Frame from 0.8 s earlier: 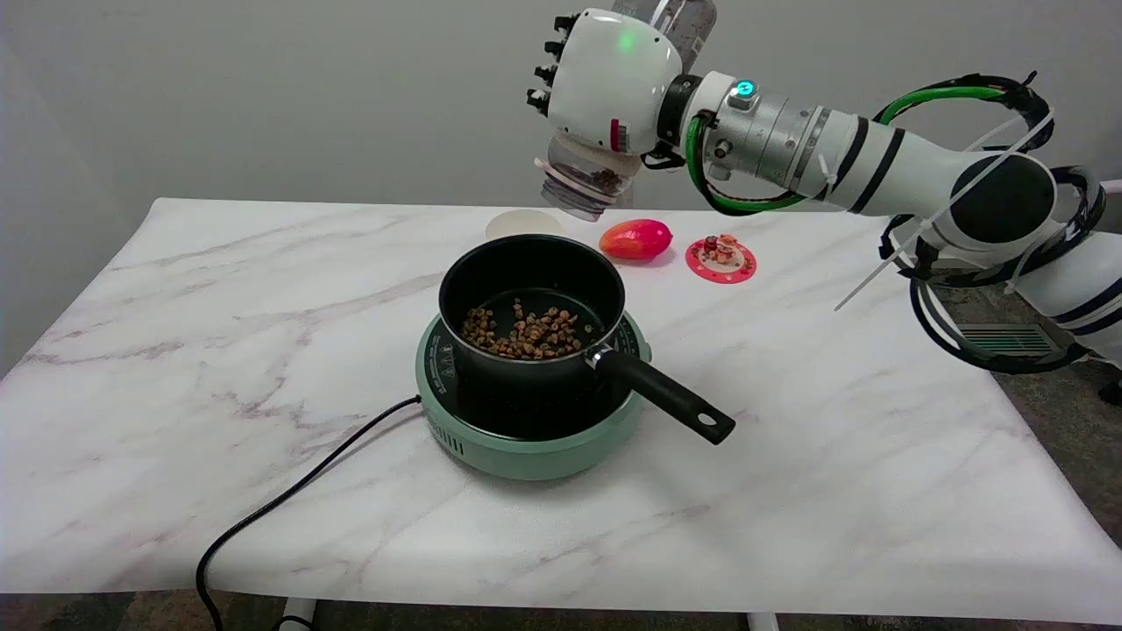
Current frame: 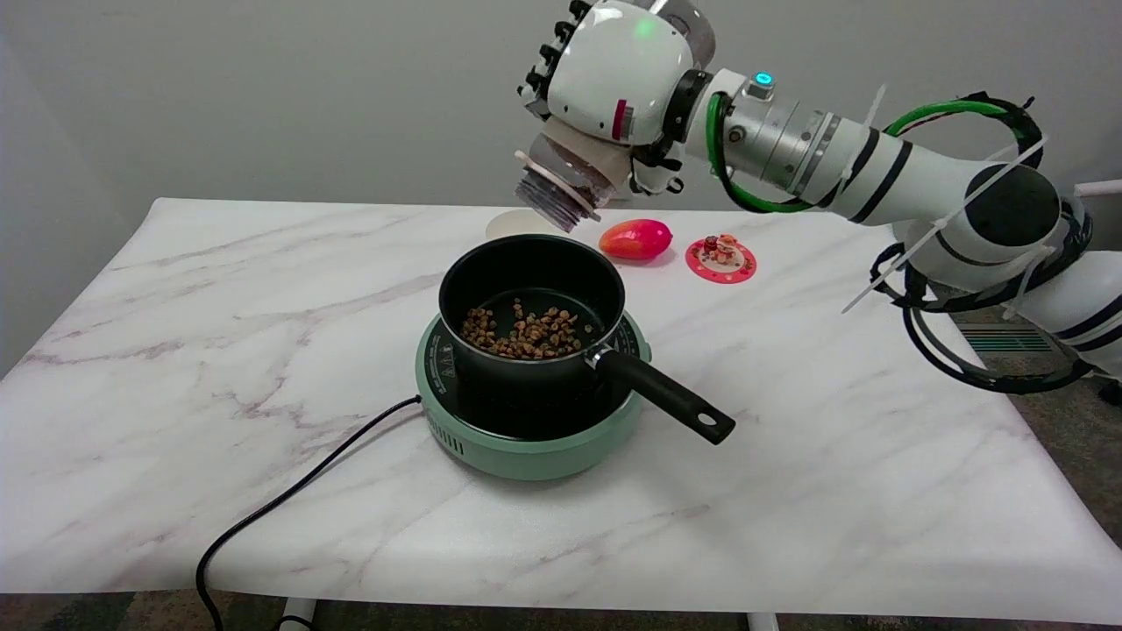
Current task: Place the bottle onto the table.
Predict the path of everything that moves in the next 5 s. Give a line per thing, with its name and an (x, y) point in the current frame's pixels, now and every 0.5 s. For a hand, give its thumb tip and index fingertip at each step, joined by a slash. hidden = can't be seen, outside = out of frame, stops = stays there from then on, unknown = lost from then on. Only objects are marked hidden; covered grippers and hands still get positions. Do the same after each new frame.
clear bottle with beige sleeve: (617, 114) (660, 103) (753, 122) (847, 176) (876, 215) (850, 223) (817, 244) (795, 261) (791, 267) stops
white five-fingered robot hand: (654, 168)/(542, 119) (665, 183)/(604, 78) (720, 208)/(721, 79) (793, 241)/(811, 137) (823, 255)/(836, 177) (799, 255)/(817, 186) (770, 270)/(791, 207) (746, 283)/(774, 221) (747, 291)/(771, 220) (753, 297)/(771, 216) (759, 303)/(771, 212)

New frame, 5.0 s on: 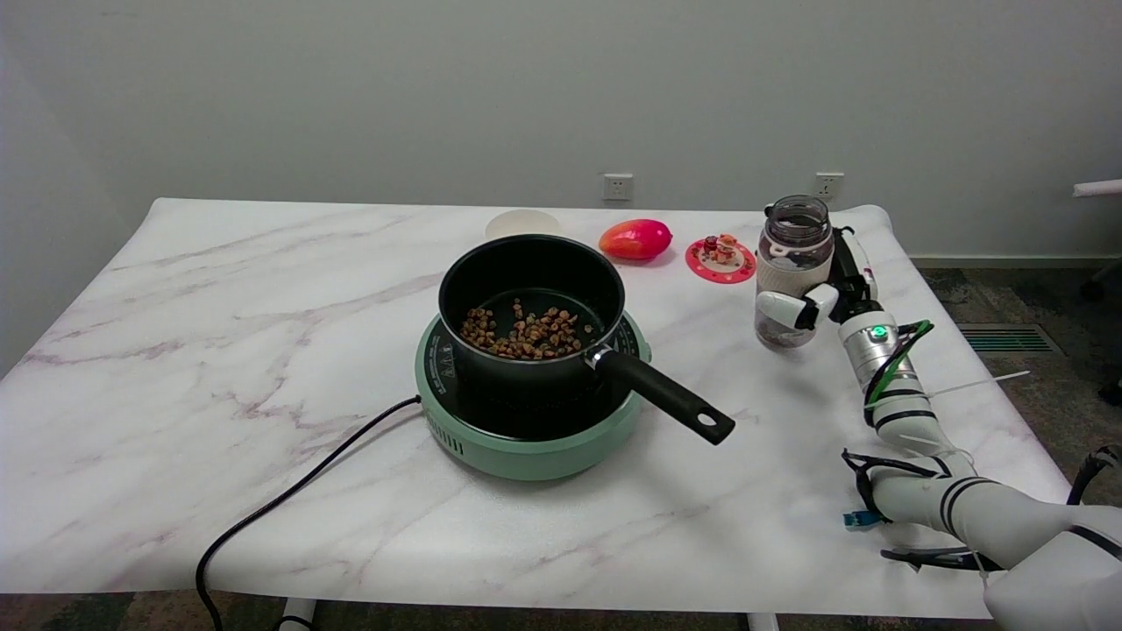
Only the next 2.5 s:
white five-fingered robot hand: (759, 303)/(771, 212) (775, 311)/(790, 217) (792, 319)/(809, 222) (810, 326)/(831, 222) (847, 326)/(878, 219) (885, 324)/(926, 223)

